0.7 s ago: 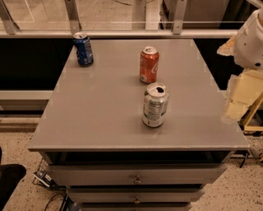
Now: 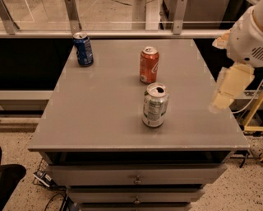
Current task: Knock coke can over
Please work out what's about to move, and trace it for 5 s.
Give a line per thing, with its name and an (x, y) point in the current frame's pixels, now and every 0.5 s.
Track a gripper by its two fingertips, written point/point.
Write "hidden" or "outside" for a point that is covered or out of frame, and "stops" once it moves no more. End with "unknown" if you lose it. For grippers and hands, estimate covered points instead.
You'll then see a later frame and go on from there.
robot gripper: (214, 109)/(214, 44) (192, 94)/(202, 36) (171, 79)/(189, 29) (155, 69)/(180, 27) (149, 70)/(175, 35) (145, 69)/(170, 41) (143, 66)/(162, 45) (141, 62)/(154, 48) (140, 61)/(150, 49) (139, 61)/(150, 49) (142, 60)/(151, 46)

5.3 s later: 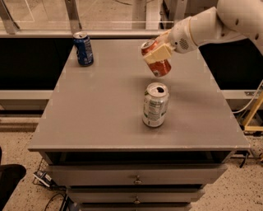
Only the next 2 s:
red coke can: (156, 58) (160, 63) (156, 74) (155, 76) (154, 78)
robot gripper: (145, 59)/(152, 43) (148, 68)/(152, 51) (144, 81)/(147, 64) (143, 84)/(146, 67) (141, 87)/(145, 70)

